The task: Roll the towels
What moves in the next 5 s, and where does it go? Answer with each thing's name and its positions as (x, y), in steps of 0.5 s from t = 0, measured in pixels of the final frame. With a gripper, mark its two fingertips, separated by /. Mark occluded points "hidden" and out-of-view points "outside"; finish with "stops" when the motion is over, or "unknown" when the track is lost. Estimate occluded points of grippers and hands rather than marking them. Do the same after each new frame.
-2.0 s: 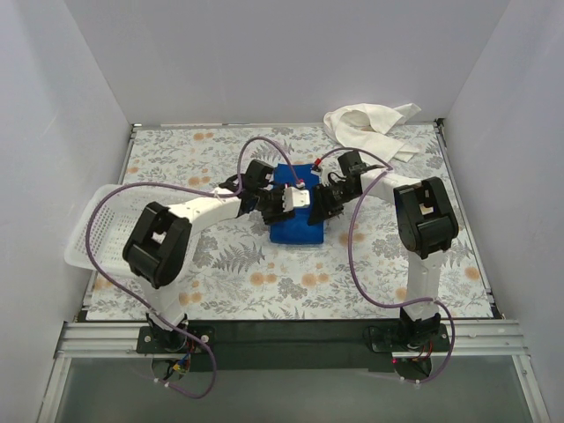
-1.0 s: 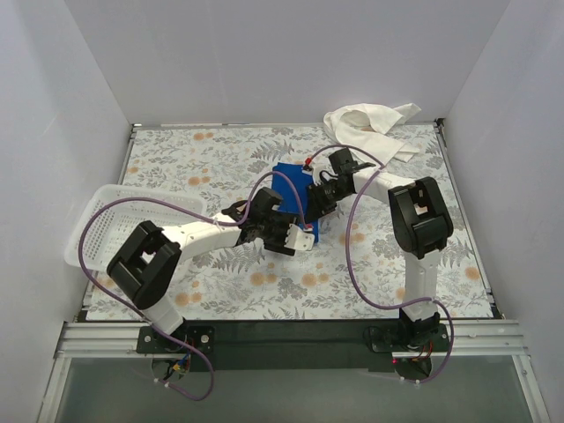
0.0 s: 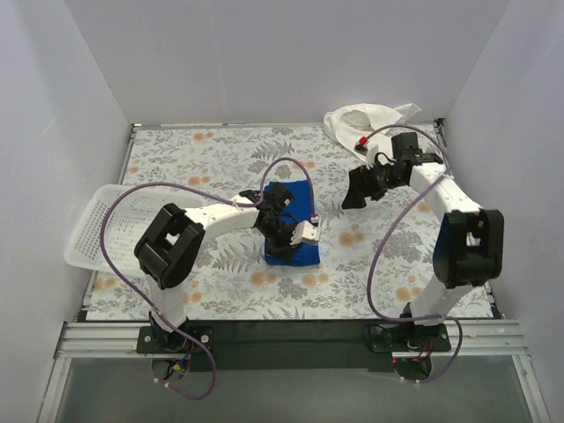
blue towel: (292, 224) (290, 224) (289, 224) (289, 225) (295, 237) (297, 241) (298, 240) stops
robot's left gripper: (291, 259)/(290, 262) (291, 259)/(291, 261) (290, 258)/(290, 260) (289, 256)/(289, 259) (270, 216)/(271, 226) (270, 229)/(269, 246) (293, 259)/(287, 276) (293, 262)/(289, 275) (297, 268)/(295, 275) (298, 263)/(296, 268) (297, 262)/(297, 265)
robot's right gripper: (342, 206)/(355, 198) (320, 258)/(323, 238) (298, 272)/(297, 250) (299, 260)/(299, 259) (305, 279)/(305, 278) (302, 274)/(302, 274) (301, 272)/(301, 272) (301, 270)/(301, 270) (311, 246)/(315, 246) (351, 213)/(358, 204) (320, 256)/(323, 236)

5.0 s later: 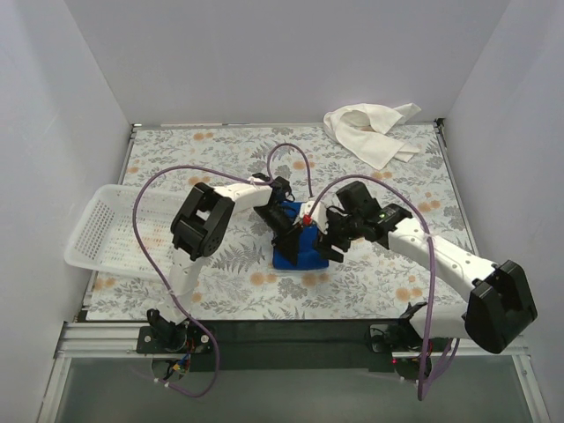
blue towel: (300, 237) (300, 237) (300, 236) (301, 238) (302, 241) (303, 243) (305, 244) (307, 245) (307, 245) (305, 244) (304, 249)
robot's left gripper: (297, 262)/(297, 265) (297, 262)/(297, 264) (288, 240)/(288, 250) (240, 158)/(253, 185) (274, 235)/(269, 266) (294, 254)/(285, 277) (299, 256)/(297, 262) (305, 259)/(303, 265) (303, 256)/(303, 258) (303, 254)/(303, 256) (295, 241)/(294, 249)
robot's right gripper: (319, 256)/(323, 235) (306, 268)/(305, 255) (306, 264)/(306, 262) (303, 262)/(303, 261) (299, 264)/(300, 264) (300, 264)/(301, 264) (305, 255)/(308, 255) (348, 208)/(360, 189) (331, 262)/(336, 233) (311, 267)/(312, 251) (311, 261)/(311, 259)

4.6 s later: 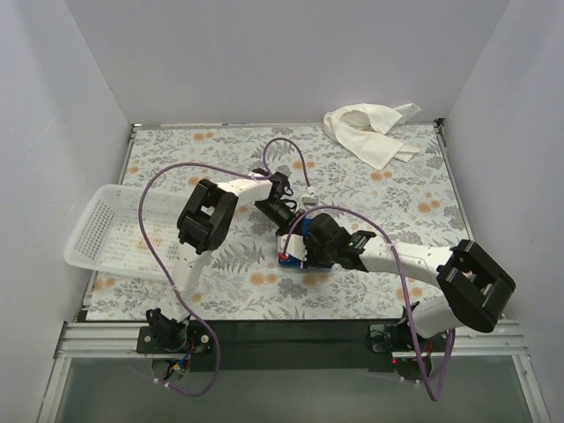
blue towel: (305, 243) (304, 250) (303, 257) (303, 260) (305, 261) (306, 263) (305, 269) (305, 265) (303, 262) stops
robot's left gripper: (303, 253)/(302, 255) (283, 225)/(285, 234) (255, 192)/(263, 217) (287, 262)/(277, 292) (296, 260)/(291, 274) (295, 268)/(293, 277) (296, 270)/(294, 278) (298, 264)/(297, 268) (298, 264)/(297, 266) (296, 258)/(296, 262) (243, 176)/(251, 188)
robot's right gripper: (311, 258)/(311, 255) (313, 267)/(313, 265) (306, 268)/(306, 267) (303, 270)/(303, 270) (303, 270)/(304, 270) (312, 246)/(315, 242) (353, 211)/(364, 194) (338, 256)/(343, 229) (312, 279)/(312, 253) (311, 266)/(311, 262) (308, 265)/(308, 260)

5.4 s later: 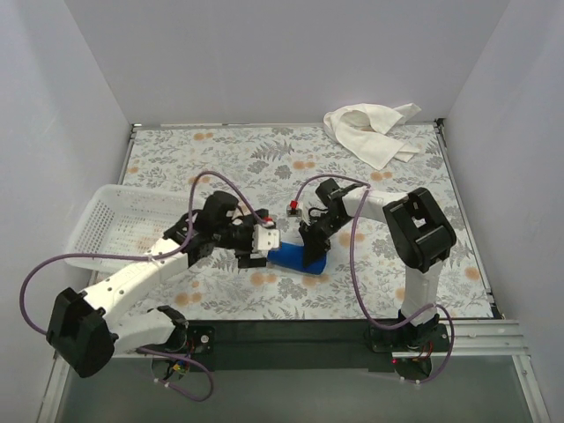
blue towel: (298, 258) (298, 267) (300, 271) (293, 259) (254, 199) (184, 215) (125, 232) stops
robot's left gripper: (271, 229)/(270, 259) (294, 253)/(286, 278) (297, 260)/(292, 276) (295, 261)/(292, 271) (257, 207)/(259, 218) (132, 201)/(140, 205) (114, 241)/(122, 242) (111, 242)/(120, 243) (112, 240)/(125, 242) (101, 231)/(122, 234) (100, 199)/(125, 210)
robot's right gripper: (303, 266)/(303, 263) (301, 275)/(301, 274) (302, 277)/(302, 277) (306, 270)/(305, 270) (341, 215)/(345, 210) (342, 220)/(348, 214) (343, 222)/(350, 217) (344, 225)/(350, 219) (344, 227)/(350, 222) (344, 229)/(350, 224) (344, 216)/(351, 209)

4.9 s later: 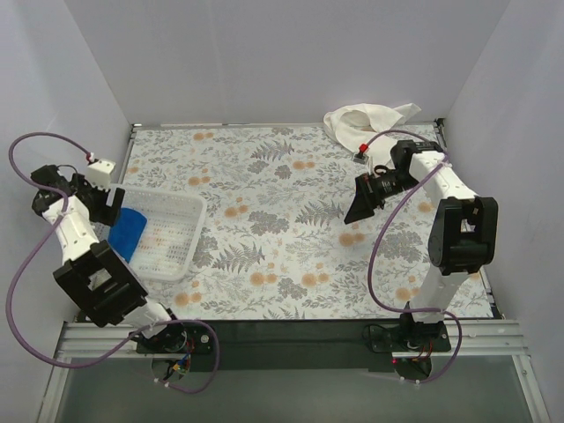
white towel: (370, 132) (370, 132) (370, 132) (370, 132) (365, 187) (350, 211) (338, 220) (339, 219) (339, 219) (341, 219) (348, 228)
robot's left gripper: (95, 205)/(121, 214) (157, 158)/(178, 181) (193, 165)/(211, 191) (193, 166)/(211, 190) (207, 159)/(224, 184) (243, 187)/(255, 204) (277, 225)/(285, 236) (281, 231)/(290, 245) (285, 243)/(291, 257) (292, 265)/(293, 268) (341, 266)/(341, 268)
robot's right gripper: (344, 221)/(350, 215) (350, 169)/(368, 159) (359, 149)/(380, 139) (367, 160)/(368, 159) (356, 225)/(357, 224) (319, 236)/(320, 232) (363, 214)/(373, 210) (389, 199)/(406, 192) (392, 207)/(400, 203) (394, 205)/(394, 204) (404, 167)/(405, 167)

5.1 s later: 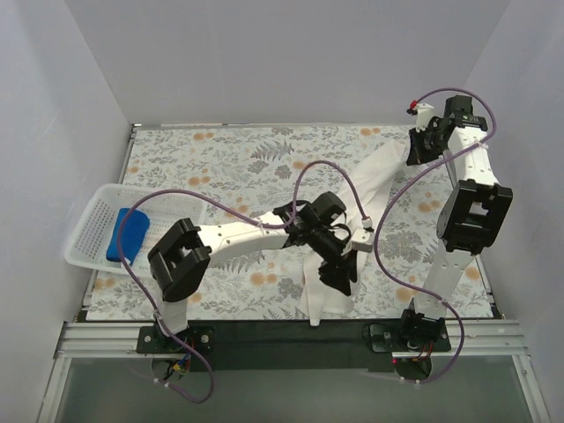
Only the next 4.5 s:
white towel: (351, 233) (351, 233) (351, 234) (351, 232) (339, 234) (338, 234) (338, 234) (334, 227) (329, 195) (337, 203)
robot's left gripper: (356, 280)/(351, 293) (308, 265)/(309, 280) (299, 262)/(304, 273) (306, 252)/(307, 254) (296, 217)/(297, 219) (269, 210)/(275, 224) (256, 245)/(263, 256) (255, 233)/(256, 235) (231, 162)/(233, 164) (208, 155)/(210, 157)
robot's right gripper: (407, 164)/(408, 163) (404, 174)/(404, 174) (405, 178)/(405, 177) (408, 185)/(409, 185) (415, 191)/(415, 190) (414, 192)/(415, 192) (415, 189)/(416, 188) (416, 186)/(417, 186) (445, 152)/(445, 152) (470, 181)/(471, 181)

